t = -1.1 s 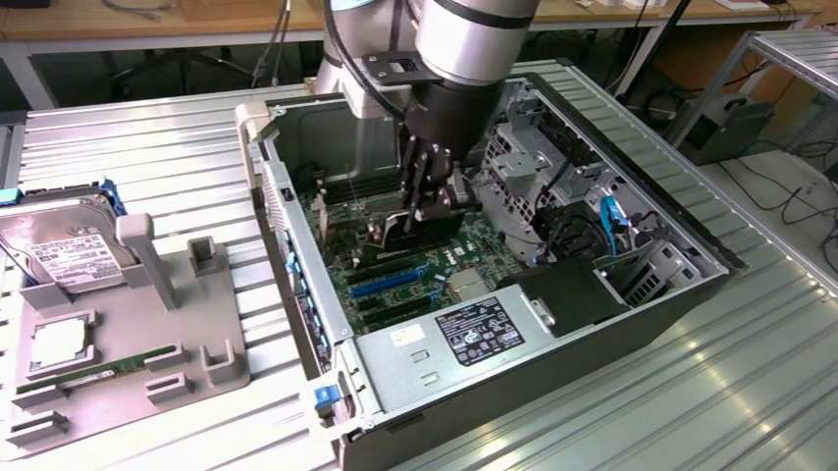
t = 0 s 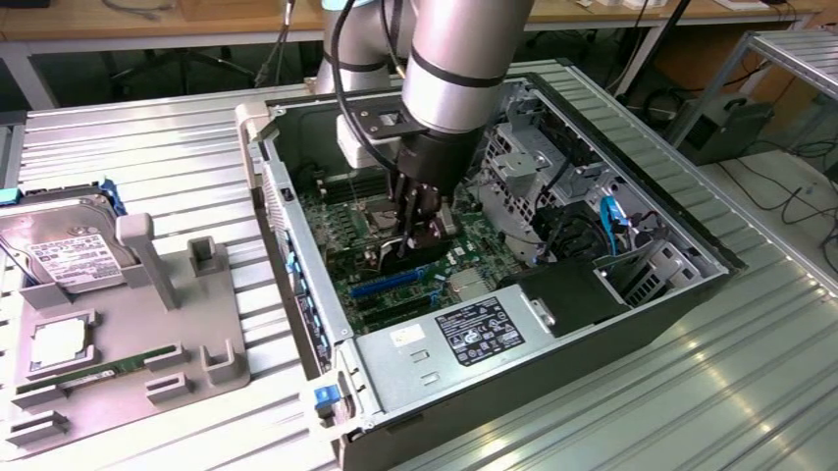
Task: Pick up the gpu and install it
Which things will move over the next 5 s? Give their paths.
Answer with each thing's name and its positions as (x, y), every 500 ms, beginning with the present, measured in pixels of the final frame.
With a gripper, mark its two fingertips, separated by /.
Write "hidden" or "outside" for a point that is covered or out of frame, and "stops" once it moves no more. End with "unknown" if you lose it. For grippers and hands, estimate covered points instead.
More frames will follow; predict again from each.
gripper: (403, 242)/(409, 253) (401, 247)/(408, 258) (399, 250)/(405, 261) (398, 250)/(404, 261) (400, 253)/(405, 264) (398, 254)/(403, 265) (396, 254)/(402, 265) (395, 257)/(401, 268) (395, 258)/(401, 269) (393, 250)/(404, 270) (395, 238)/(406, 259)

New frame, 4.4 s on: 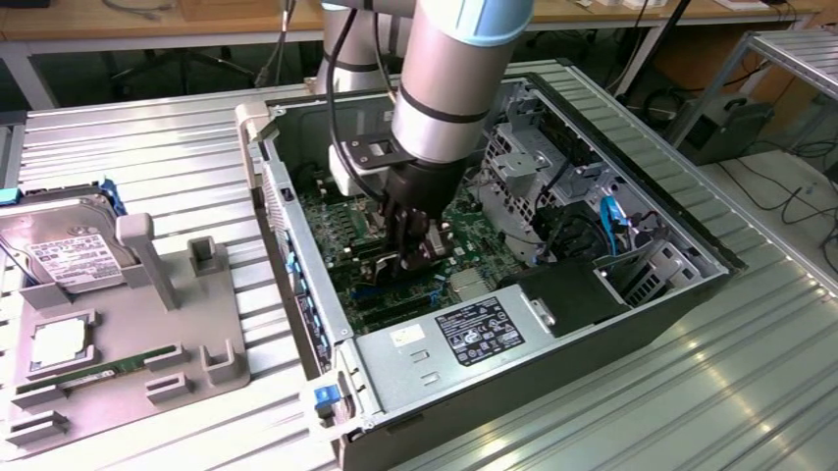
gripper: (393, 253)/(403, 271) (395, 240)/(405, 261) (396, 240)/(403, 252) (399, 246)/(399, 247) (399, 246)/(399, 246) (399, 246)/(399, 246) (399, 246)/(399, 246) (393, 246)/(393, 247) (383, 250)/(384, 250) (381, 255)/(381, 256) (380, 257)/(380, 257)

